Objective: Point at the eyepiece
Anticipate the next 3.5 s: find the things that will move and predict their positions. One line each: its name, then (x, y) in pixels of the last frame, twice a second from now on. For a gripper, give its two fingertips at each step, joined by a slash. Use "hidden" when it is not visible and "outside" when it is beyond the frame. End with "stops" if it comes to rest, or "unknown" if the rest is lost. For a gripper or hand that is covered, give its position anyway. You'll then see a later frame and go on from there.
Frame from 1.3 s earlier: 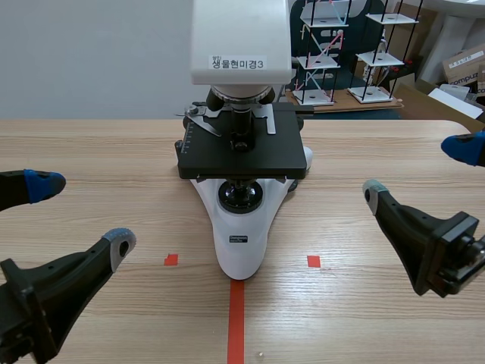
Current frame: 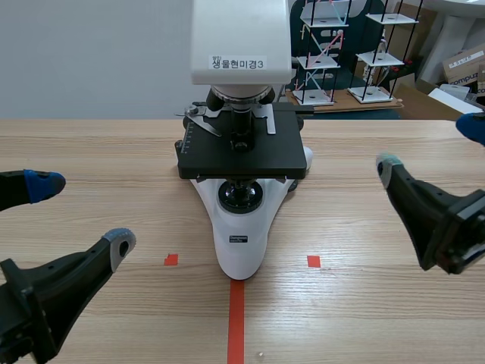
robot's right gripper: (395, 162)/(470, 123) outside outside outside outside outside stops

